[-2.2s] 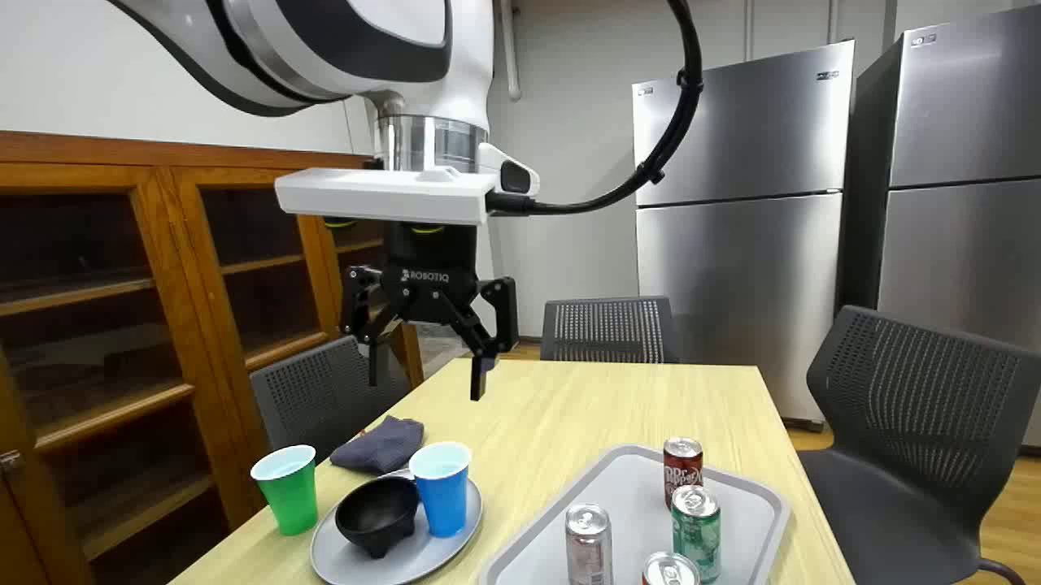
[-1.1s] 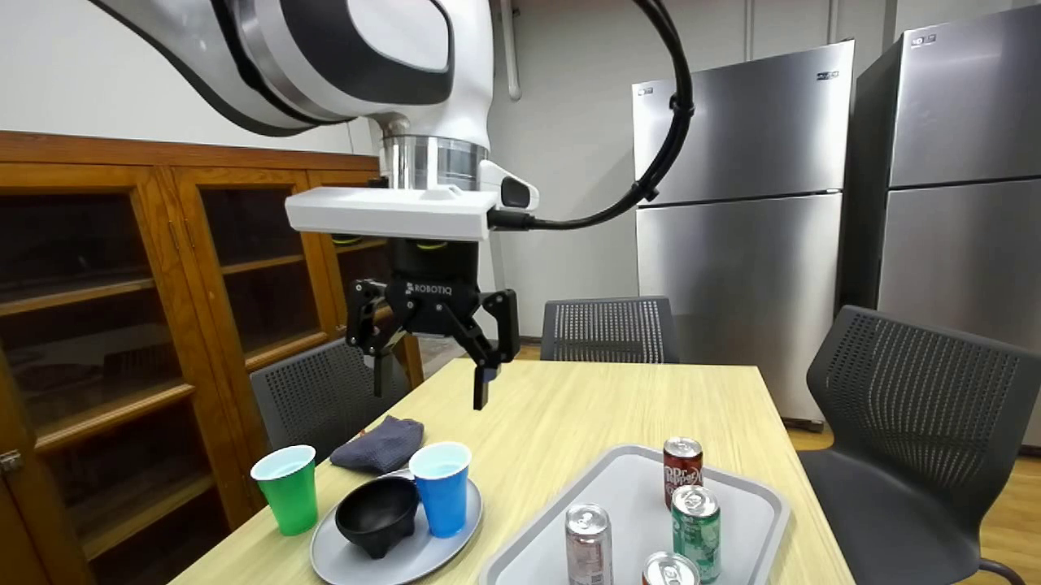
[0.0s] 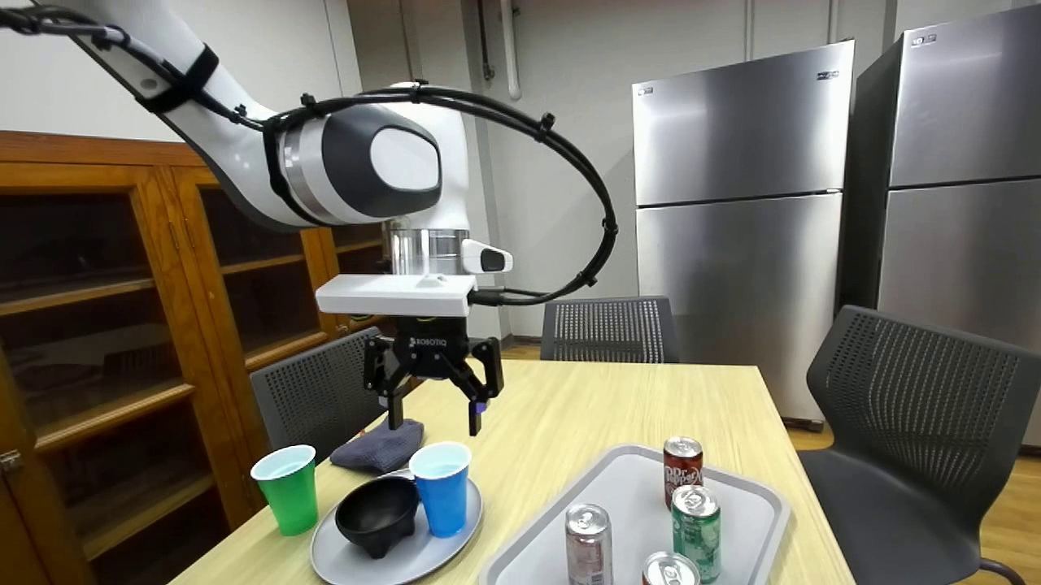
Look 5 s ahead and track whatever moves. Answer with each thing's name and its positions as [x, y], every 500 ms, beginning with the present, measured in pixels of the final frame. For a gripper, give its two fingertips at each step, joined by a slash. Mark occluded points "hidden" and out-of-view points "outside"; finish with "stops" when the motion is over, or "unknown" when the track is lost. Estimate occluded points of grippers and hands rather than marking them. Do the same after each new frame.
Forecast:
blue plastic cup: [442, 487] [442, 487] [442, 487] [442, 487] [442, 487] [442, 487] [445, 486] [451, 470] [455, 440] [452, 421] [447, 415]
gripper: [475, 432]/[400, 429] [459, 432]/[396, 428] [447, 434]/[390, 432] [449, 443]/[396, 441] [447, 456]/[394, 455] [434, 470]/[399, 470] [422, 471]/[419, 471] [429, 458]/[427, 458] [435, 427]/[433, 427] [429, 404]/[427, 404] [418, 395]/[415, 396]

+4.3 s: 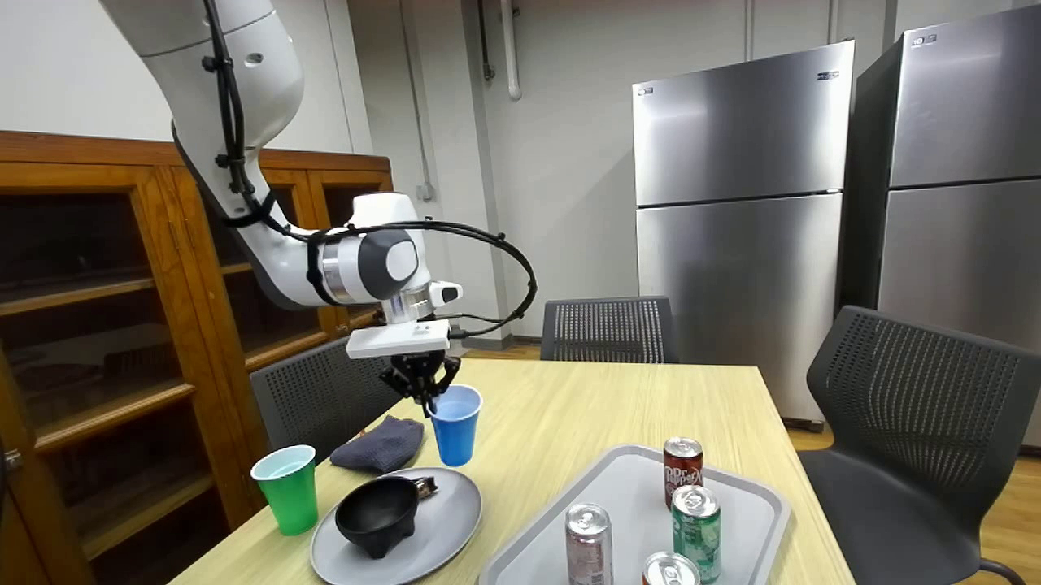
gripper: [433, 414]/[431, 414] [422, 398]/[420, 398] [415, 396]/[413, 397] [425, 406]/[423, 407] [433, 406]/[425, 409] [440, 387]/[410, 401] [452, 368]/[407, 381] [462, 393]/[411, 404] [461, 423]/[404, 433] [451, 455]/[387, 466] [432, 477]/[365, 492]

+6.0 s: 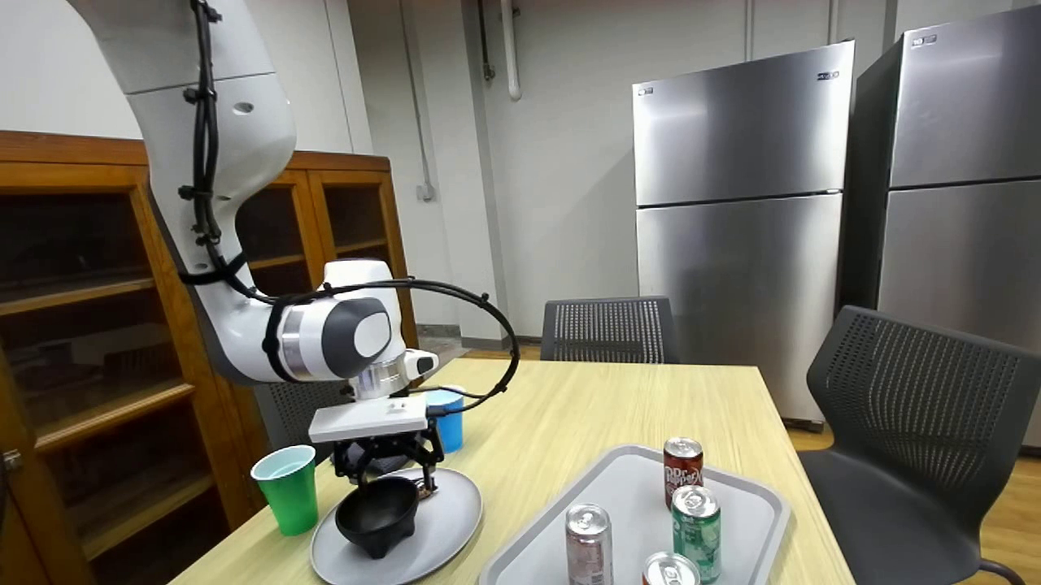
black footed bowl: [377, 515] [377, 515] [377, 515] [376, 509] [382, 501] [390, 490] [410, 470] [433, 448] [454, 429] [472, 428] [485, 432]
gripper: [427, 484]/[368, 495] [438, 490]/[383, 500] [433, 498]/[397, 505] [419, 501]/[412, 503] [421, 487]/[417, 488] [429, 477]/[424, 478] [447, 463]/[442, 464] [470, 441]/[465, 441] [488, 425]/[484, 425] [507, 425]/[502, 425] [516, 433]/[512, 432]

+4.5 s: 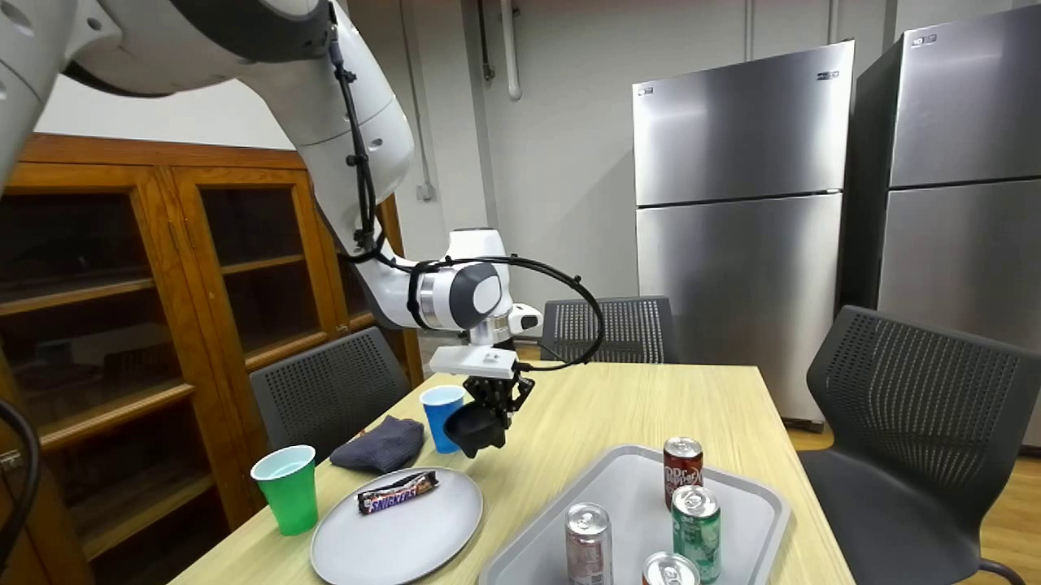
black footed bowl: [473, 427] [485, 432] [489, 436] stops
gripper: [508, 426]/[504, 426] [516, 433]/[513, 432] [519, 436]/[515, 435] [529, 436]/[507, 433] [543, 423]/[502, 417] [540, 415]/[498, 408] [519, 422]/[476, 414] [483, 430]/[442, 420] [444, 441]/[405, 433] [412, 458]/[378, 448] [398, 469]/[372, 456]

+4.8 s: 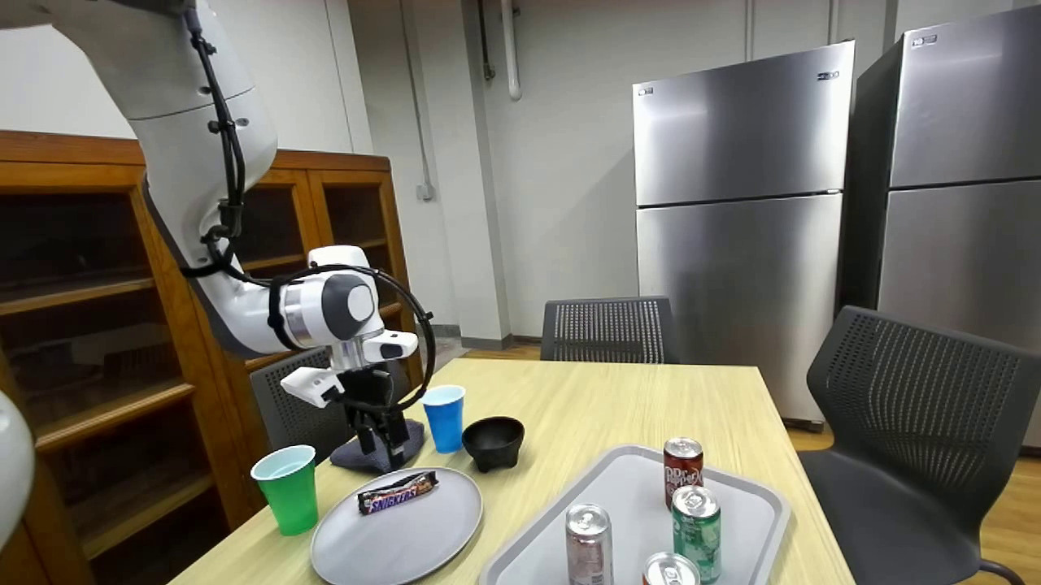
Snickers bar: [397, 492] [397, 492] [397, 492] [397, 492] [397, 492] [397, 492] [396, 492] [395, 490] [397, 483] [411, 483] [432, 488]
gripper: [400, 463]/[370, 452] [402, 480]/[378, 465] [407, 490]/[385, 474] [412, 493]/[391, 477] [415, 496]/[395, 479] [416, 499]/[398, 483] [409, 496]/[402, 490] [408, 494]/[403, 490] [410, 485]/[405, 481] [414, 485]/[409, 480] [439, 492]/[433, 488]

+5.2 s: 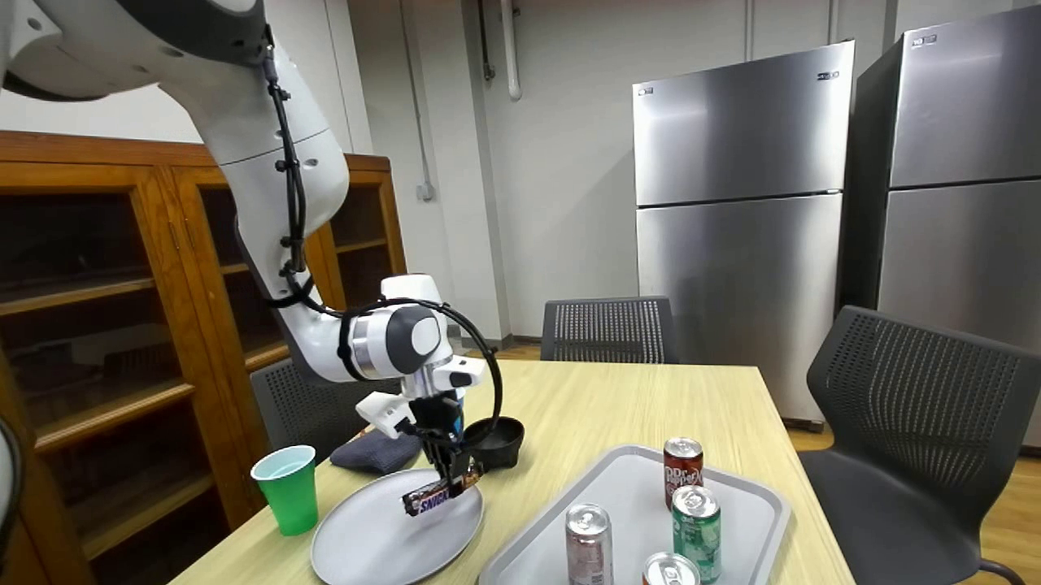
Snickers bar: [441, 491] [479, 489] [504, 479] [516, 477] [525, 476] [534, 474] stops
gripper: [457, 493]/[450, 488] [495, 493]/[487, 489] [519, 483]/[511, 479] [536, 476]/[528, 472] [544, 474]/[535, 470] [558, 466]/[532, 455] [569, 447]/[536, 432] [571, 448]/[537, 430] [577, 463]/[541, 440] [592, 485]/[554, 457] [595, 507]/[557, 474]

